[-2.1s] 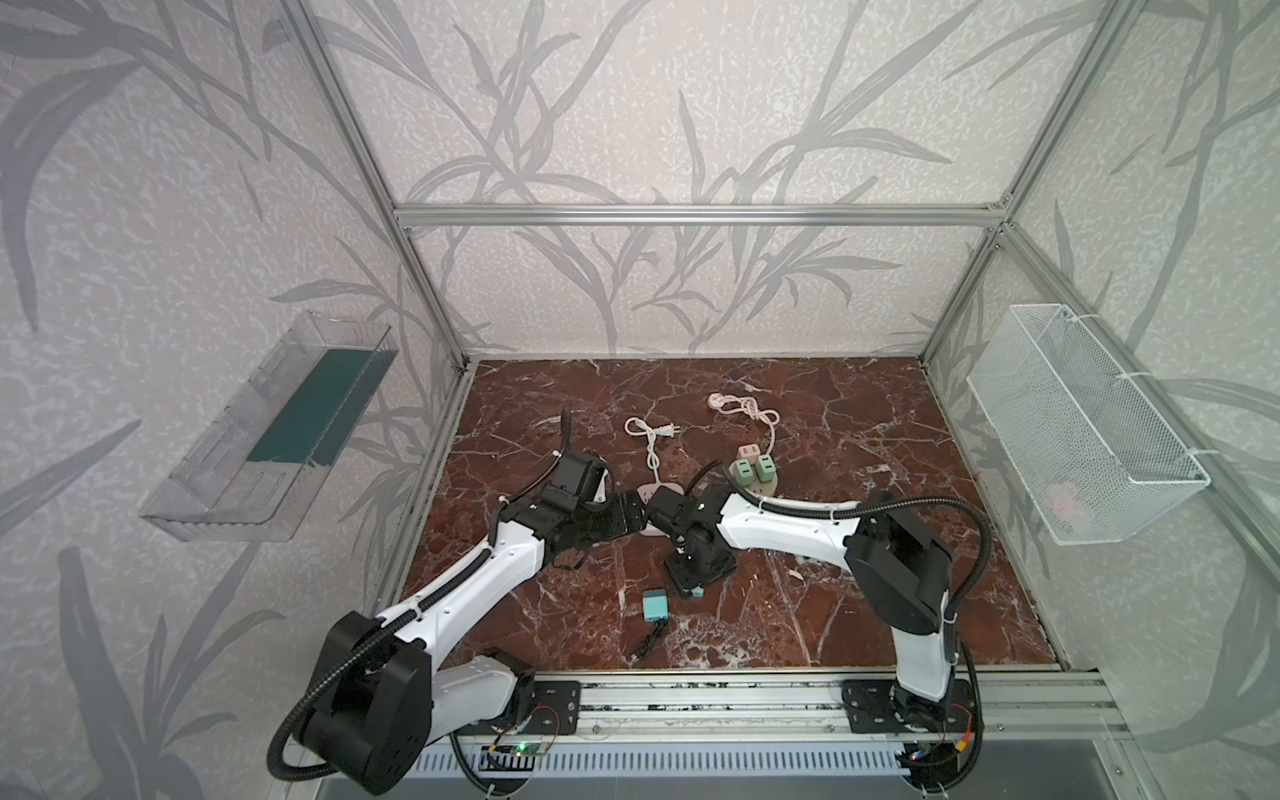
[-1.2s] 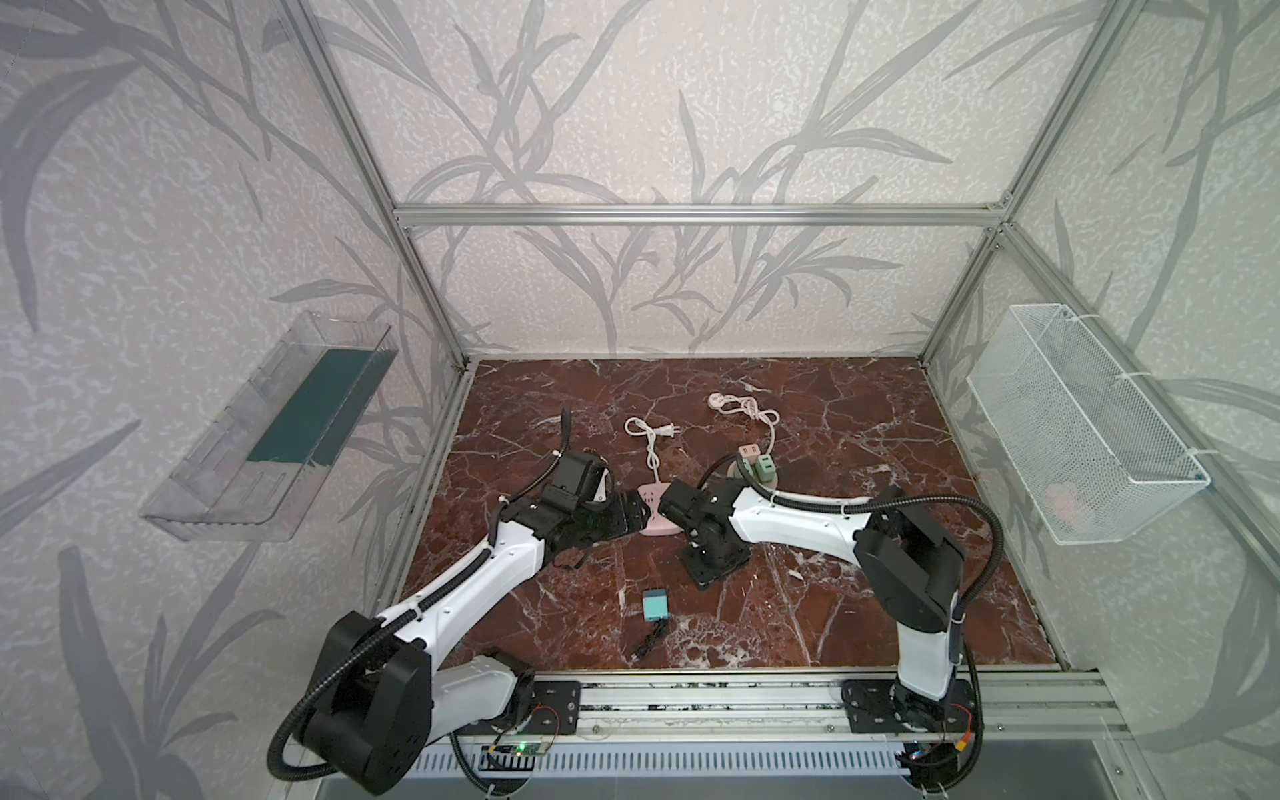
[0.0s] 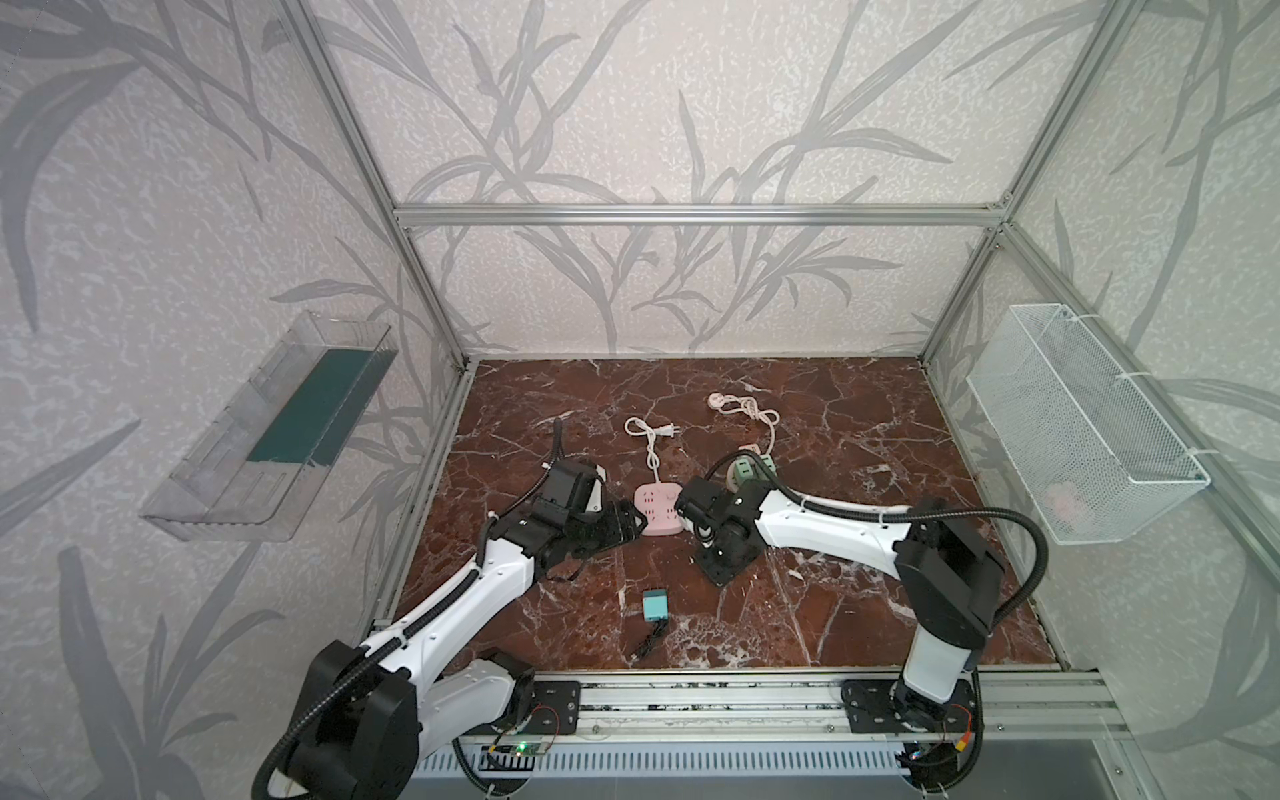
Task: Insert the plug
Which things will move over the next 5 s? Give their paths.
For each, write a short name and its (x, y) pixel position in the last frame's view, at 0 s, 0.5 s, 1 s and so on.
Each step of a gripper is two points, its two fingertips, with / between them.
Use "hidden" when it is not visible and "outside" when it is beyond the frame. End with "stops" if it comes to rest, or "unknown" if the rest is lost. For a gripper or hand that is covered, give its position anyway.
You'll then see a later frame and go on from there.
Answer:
teal plug adapter: hidden hidden hidden hidden hidden (678, 494) (688, 465) stops
robot's left gripper: (617, 533)/(647, 521) (650, 523)/(670, 514) (672, 529)/(689, 522) (685, 533)/(698, 529) (691, 530)/(697, 528) (677, 503)/(682, 500) (683, 457)/(683, 450) stops
robot's right gripper: (710, 578)/(725, 565) (697, 565)/(710, 549) (694, 559)/(706, 544) (689, 551)/(702, 535) (687, 547)/(700, 532) (686, 535)/(707, 514) (704, 498)/(725, 486) (701, 482)/(721, 467) (693, 476)/(711, 459) (688, 472)/(703, 457) (685, 472)/(699, 457)

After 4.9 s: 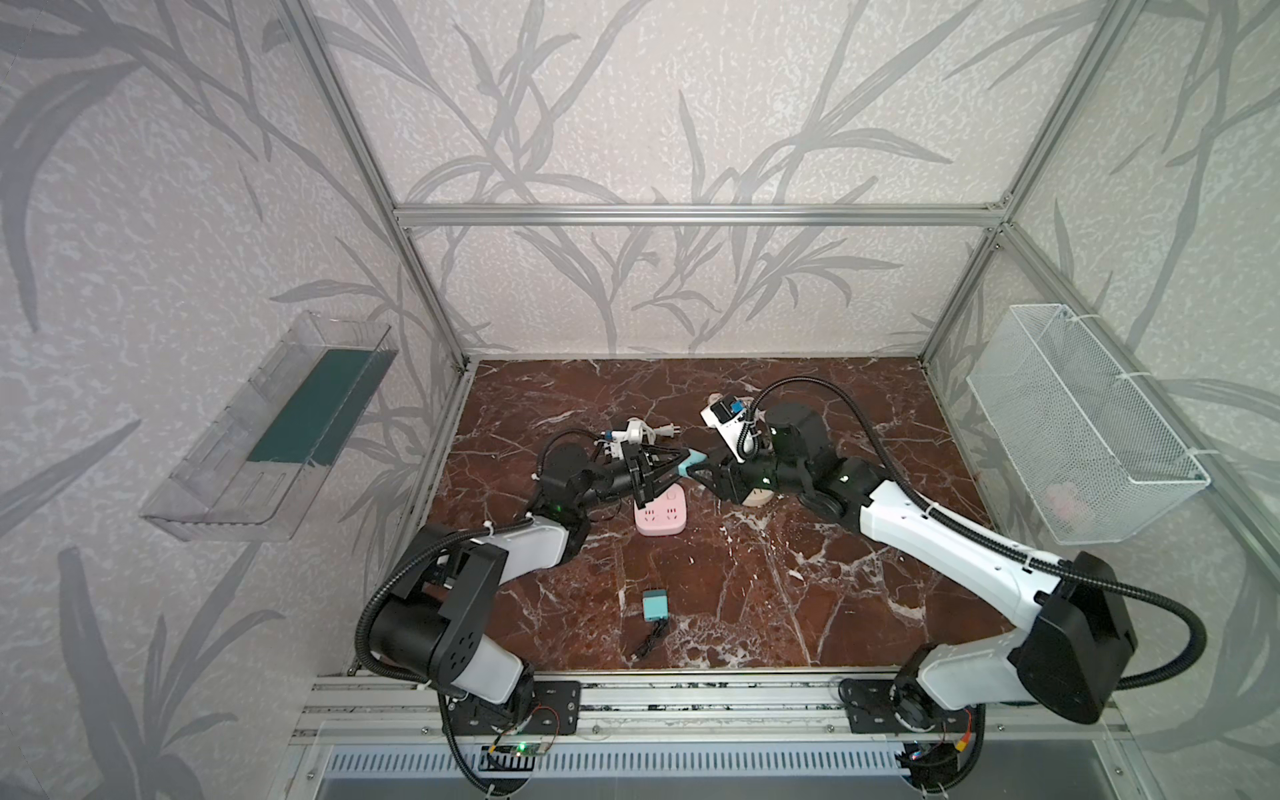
teal plug adapter: (692, 462) (694, 462) (687, 463) (682, 464) hidden hidden (662, 470) (659, 479) (656, 488) stops
robot's left gripper: (689, 465)/(688, 457) (690, 465)/(689, 457) (690, 466)/(689, 457) (653, 463)/(652, 438) (578, 458)/(606, 438) (555, 477)/(589, 463) (559, 483)/(593, 469) stops
robot's right gripper: (687, 471)/(700, 457) (682, 474)/(696, 458) (683, 474)/(695, 461) (672, 468)/(686, 457) (664, 456)/(680, 450) (655, 446)/(675, 444) (646, 468)/(666, 466) (646, 479)/(665, 479) (644, 490)/(663, 491) stops

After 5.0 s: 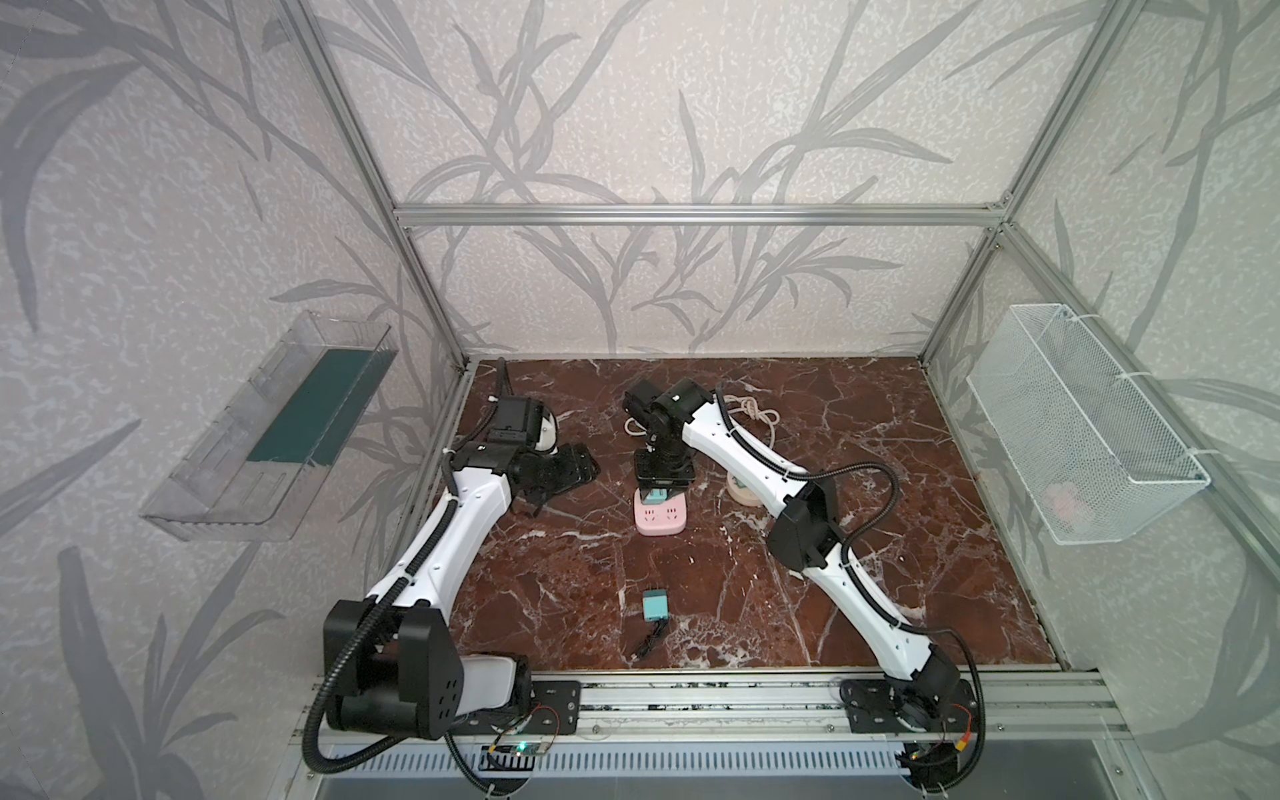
teal plug adapter: (656, 492) (656, 494) (666, 500) (684, 514) (679, 508) stops
pink power strip: (660, 510) (660, 510) (672, 518) (690, 530) (685, 524) stops
robot's right gripper: (643, 496)/(662, 497) (643, 497)/(662, 498) (656, 508)/(676, 507) (675, 522)/(694, 517) (668, 518)/(686, 514) (667, 519)/(686, 515) (665, 515)/(684, 511) (665, 514)/(684, 510) (661, 516)/(686, 510) (659, 514)/(692, 506) (673, 513)/(703, 506)

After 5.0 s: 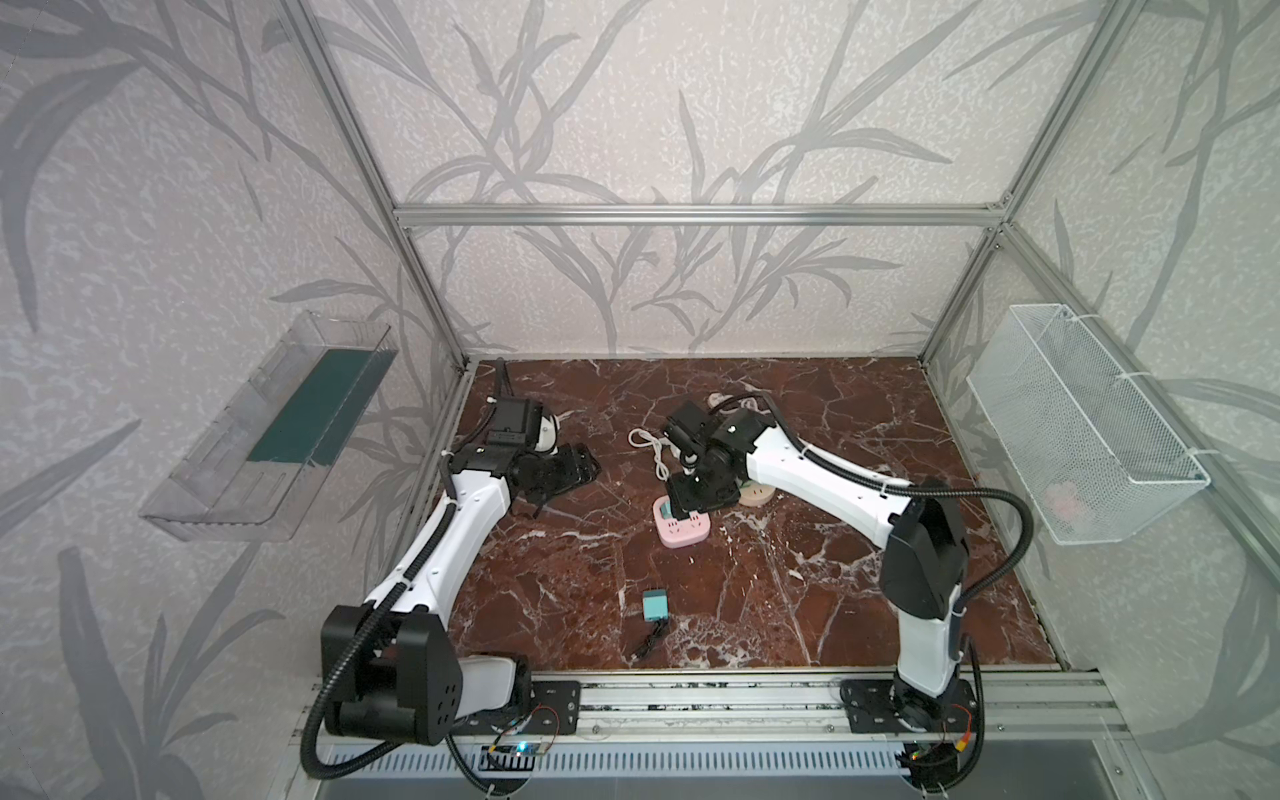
teal plug adapter: (672, 508) hidden hidden hidden hidden hidden (668, 504) (666, 506) (666, 506) (665, 496) (663, 478)
pink power strip: (680, 520) (680, 520) (680, 520) (680, 520) (680, 519) (680, 518) (678, 516) (678, 516) (678, 516) (676, 506) (673, 488)
robot's right gripper: (673, 513)/(703, 506) (661, 511)/(688, 506) (661, 508)/(686, 503) (661, 506)/(683, 501) (665, 511)/(681, 506) (662, 506)/(679, 500) (660, 506)/(677, 499) (657, 510)/(673, 502) (655, 510)/(672, 502) (655, 501)/(672, 495) (653, 473)/(671, 471)

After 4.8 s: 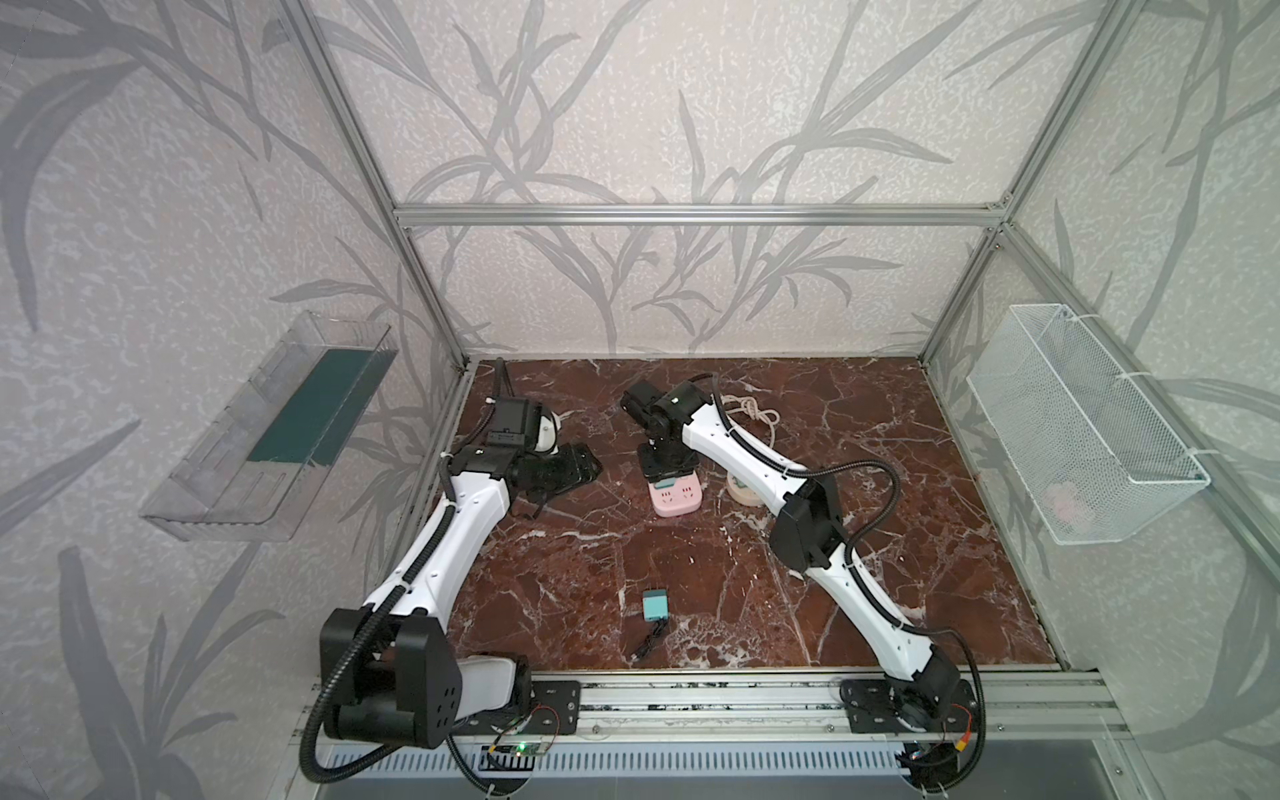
robot's right gripper: (653, 480)/(670, 476) (653, 471)/(671, 469) (665, 489)/(684, 487) (665, 487)/(691, 484) (664, 549)/(702, 533) (641, 592)/(676, 575) (635, 604)/(666, 587) (644, 611)/(669, 596) (649, 613)/(672, 598) (653, 614)/(680, 597) (661, 614)/(681, 601)

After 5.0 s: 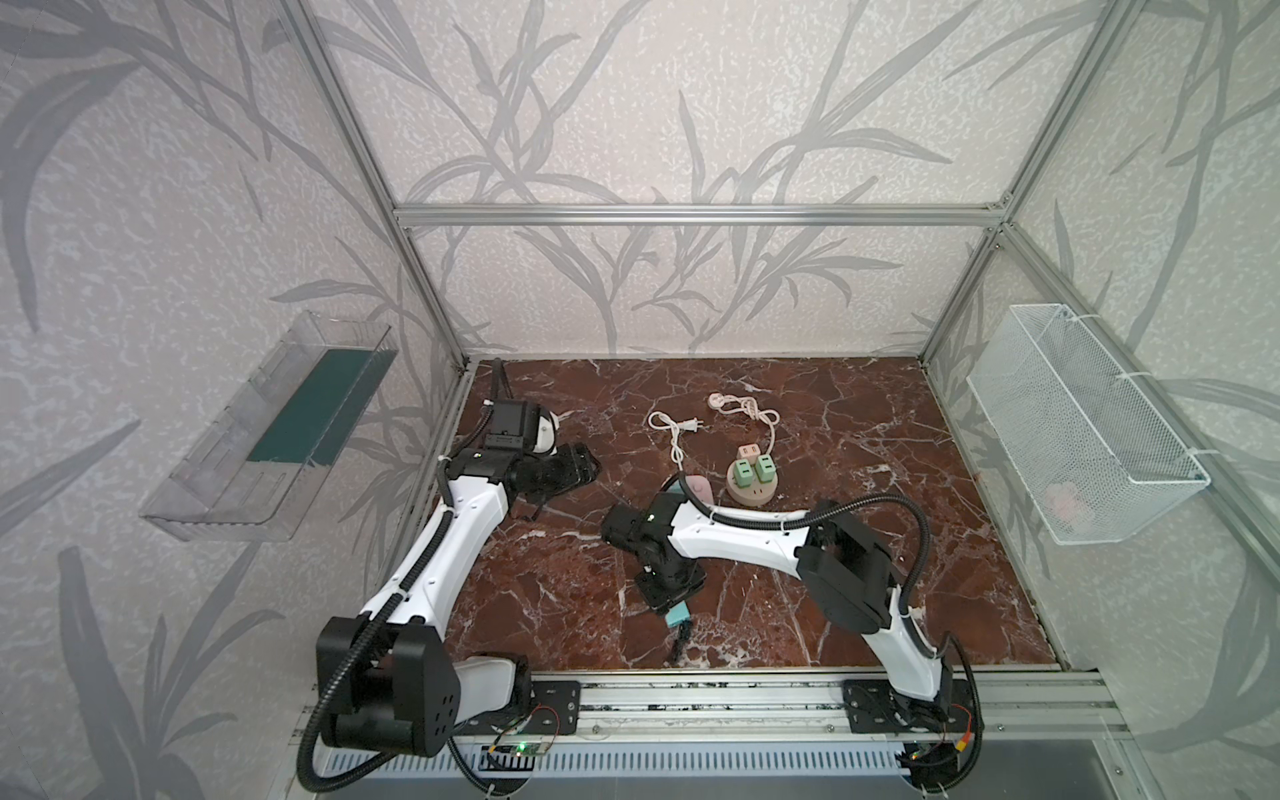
teal charger with black cable: (676, 616) (699, 565) (712, 528) (706, 517) (692, 508) (684, 500) (684, 497) (688, 496) stops
robot's left gripper: (569, 480)/(600, 466) (569, 480)/(599, 466) (598, 477)/(619, 466) (647, 479)/(662, 471) (658, 484)/(671, 477) (660, 481)/(671, 474) (661, 479)/(670, 474) (664, 481)/(674, 475) (669, 483)/(676, 479) (672, 479)/(680, 475) (675, 473)/(675, 473)
robot's right gripper: (661, 614)/(681, 601) (669, 598)/(686, 586) (694, 519)/(710, 506) (679, 509)/(693, 494) (664, 494)/(678, 479) (656, 493)/(669, 478) (657, 493)/(669, 478) (663, 496)/(674, 480) stops

